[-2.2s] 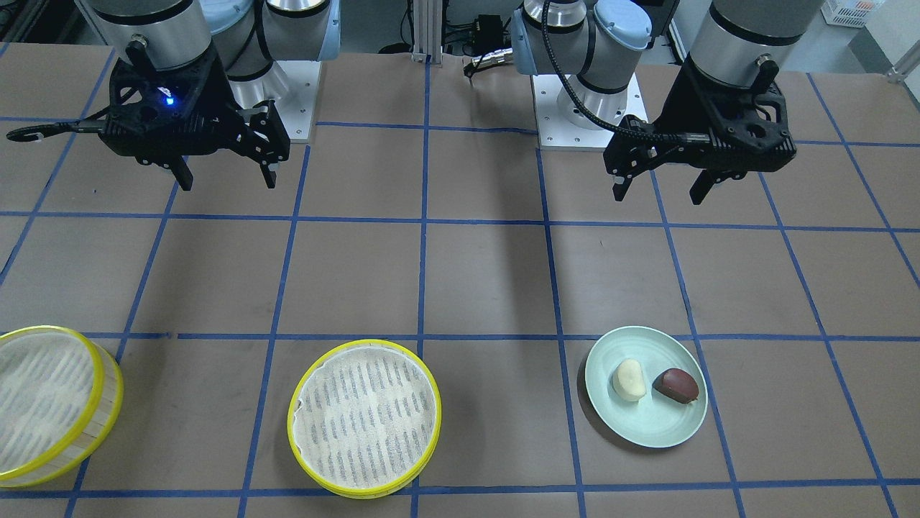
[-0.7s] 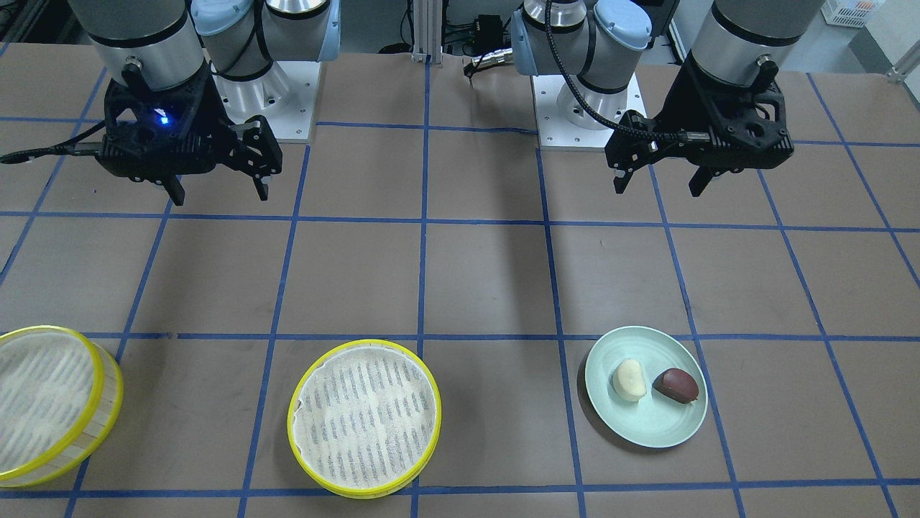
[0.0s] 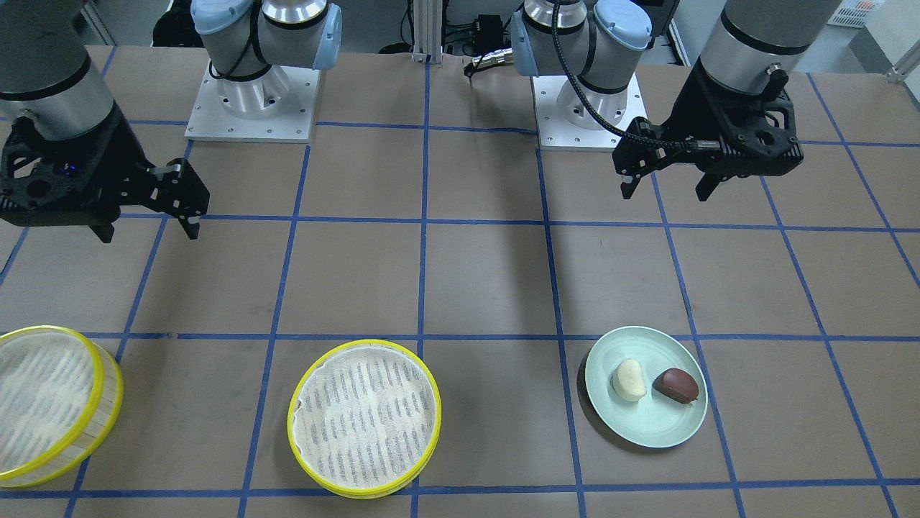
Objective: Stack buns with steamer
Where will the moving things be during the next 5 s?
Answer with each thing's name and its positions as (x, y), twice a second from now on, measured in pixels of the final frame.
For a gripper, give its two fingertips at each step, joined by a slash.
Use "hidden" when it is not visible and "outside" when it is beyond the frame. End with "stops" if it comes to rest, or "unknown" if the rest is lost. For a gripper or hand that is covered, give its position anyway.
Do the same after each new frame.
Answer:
white bun: (630, 380) (630, 380) (630, 380) (630, 380) (630, 380) (626, 383) (614, 396) (602, 408) (544, 410) (471, 408) (399, 406)
yellow-rimmed steamer tray: (33, 406) (33, 406) (33, 406) (33, 406) (33, 406) (33, 406) (33, 406) (33, 406) (29, 402) (23, 397) (17, 392)
robot's left gripper: (692, 200)/(625, 197) (711, 222)/(648, 217) (714, 299)/(656, 297) (680, 350)/(636, 348) (657, 376)/(616, 372) (645, 386)/(608, 383) (632, 392)/(613, 391) (618, 408)/(612, 409) (501, 418)/(497, 419) (413, 406)/(409, 407) (394, 399)/(384, 402)
robot's right gripper: (193, 233)/(114, 236) (124, 267)/(43, 272) (20, 320)/outside outside outside outside outside outside outside outside outside

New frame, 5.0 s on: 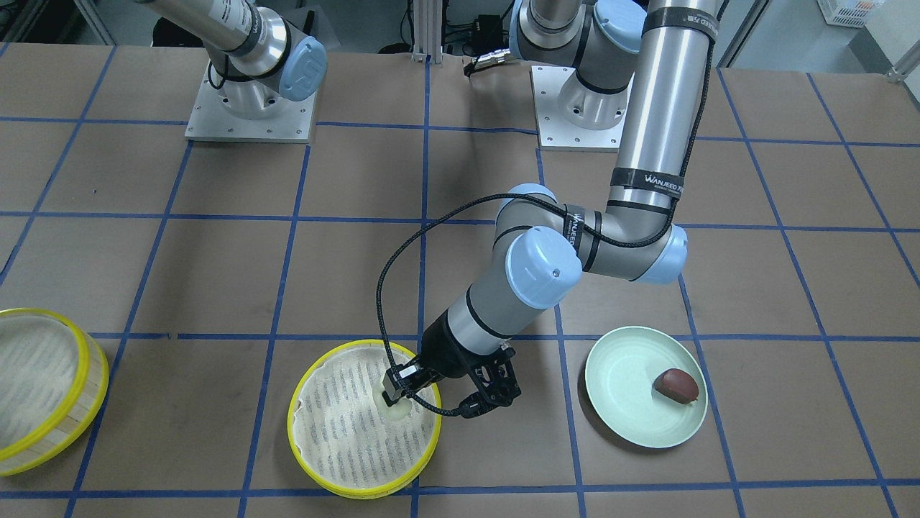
white bun: (397, 406) (399, 418) (403, 425) (412, 422) hidden hidden hidden hidden hidden hidden hidden
yellow-rimmed steamer tray: (17, 391) (20, 379) (29, 370) (50, 364) (120, 372) (216, 385) (311, 399) (353, 403) (360, 401) stops
robot's left gripper: (395, 398)/(384, 403) (414, 388)/(369, 407) (414, 388)/(368, 406) (467, 390)/(417, 403) (602, 368)/(548, 377) (693, 363)/(633, 360) (700, 386)/(645, 371) (683, 394)/(636, 379) (667, 392)/(646, 386) (670, 393)/(663, 391) (679, 392)/(672, 391)
robot's right gripper: outside outside outside outside (23, 352)/(16, 352) (198, 345)/(192, 344) (277, 381)/(271, 380) (275, 389)/(269, 387) (292, 379)/(287, 378) stops

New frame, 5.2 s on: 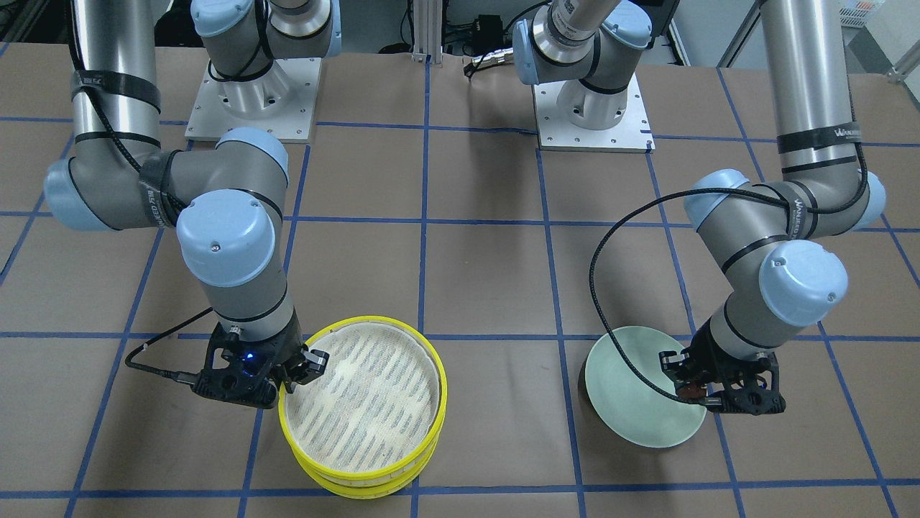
brown bun: (690, 388) (685, 385) (681, 382) (678, 380) (678, 381) (678, 381) (601, 394) (522, 407) (435, 396) (394, 381) (380, 367)
robot's left gripper: (680, 391)/(673, 390) (682, 387)/(676, 388) (675, 382)/(668, 382) (665, 379)/(658, 380) (665, 379)/(657, 380) (666, 381)/(658, 382) (617, 392)/(610, 395) (520, 410)/(515, 413) (418, 399)/(413, 403) (385, 391)/(377, 398) (391, 370)/(356, 398)
robot's right gripper: (292, 384)/(287, 383) (291, 388)/(286, 387) (290, 389)/(285, 388) (289, 390)/(281, 388) (295, 390)/(274, 385) (299, 363)/(244, 356) (302, 234)/(231, 232) (288, 169)/(213, 170) (286, 172)/(210, 176) stops

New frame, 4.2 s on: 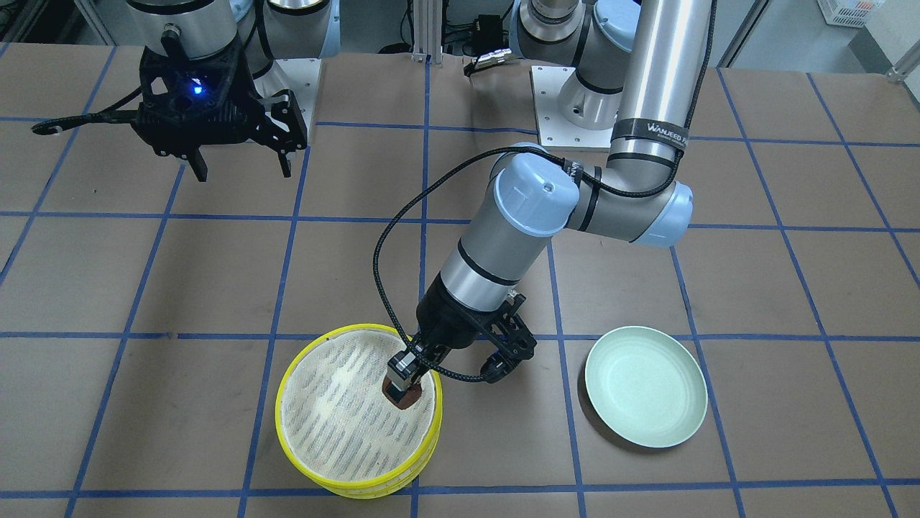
brown bun: (402, 390) (389, 376) (375, 362) (364, 351) stops
robot's left gripper: (397, 394)/(392, 398) (383, 384)/(366, 398) (393, 366)/(354, 396) (417, 367)/(372, 393) (567, 333)/(511, 352) (699, 241)/(634, 256) (709, 175)/(642, 186) (683, 199)/(613, 199) (678, 195)/(609, 193) stops

